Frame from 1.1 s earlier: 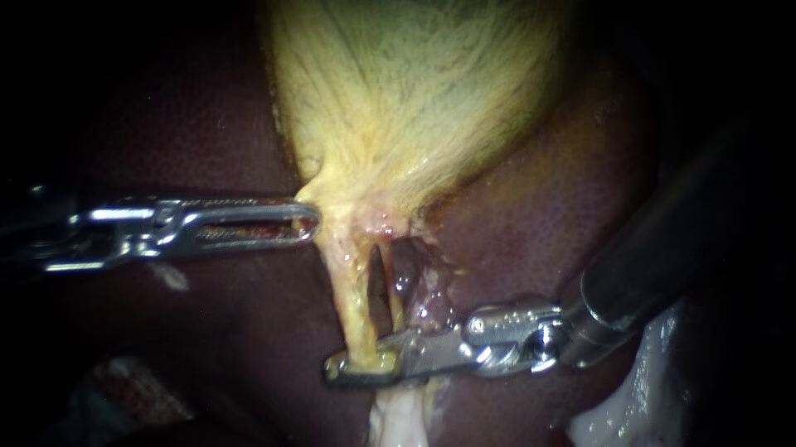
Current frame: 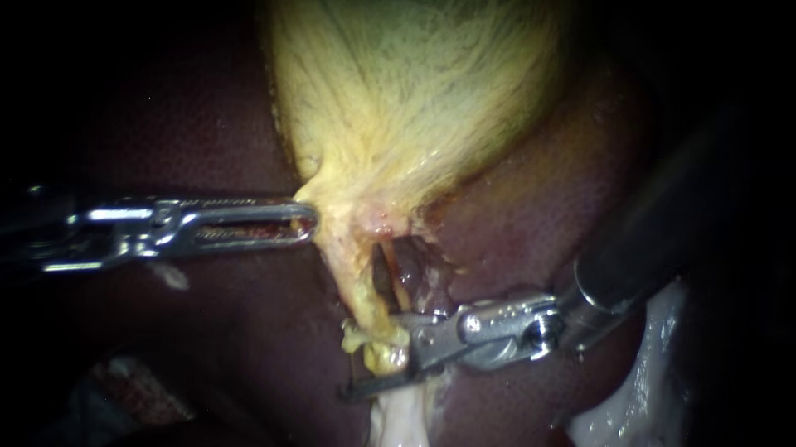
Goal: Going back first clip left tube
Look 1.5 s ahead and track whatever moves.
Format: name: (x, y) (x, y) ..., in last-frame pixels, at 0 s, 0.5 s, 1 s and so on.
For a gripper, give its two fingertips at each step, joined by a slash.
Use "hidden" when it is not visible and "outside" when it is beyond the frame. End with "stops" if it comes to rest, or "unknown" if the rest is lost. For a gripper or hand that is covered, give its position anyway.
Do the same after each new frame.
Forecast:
right gripper: (351, 324)/(342, 394) (358, 305)/(348, 377) (412, 281)/(407, 356) (485, 247)/(481, 328)

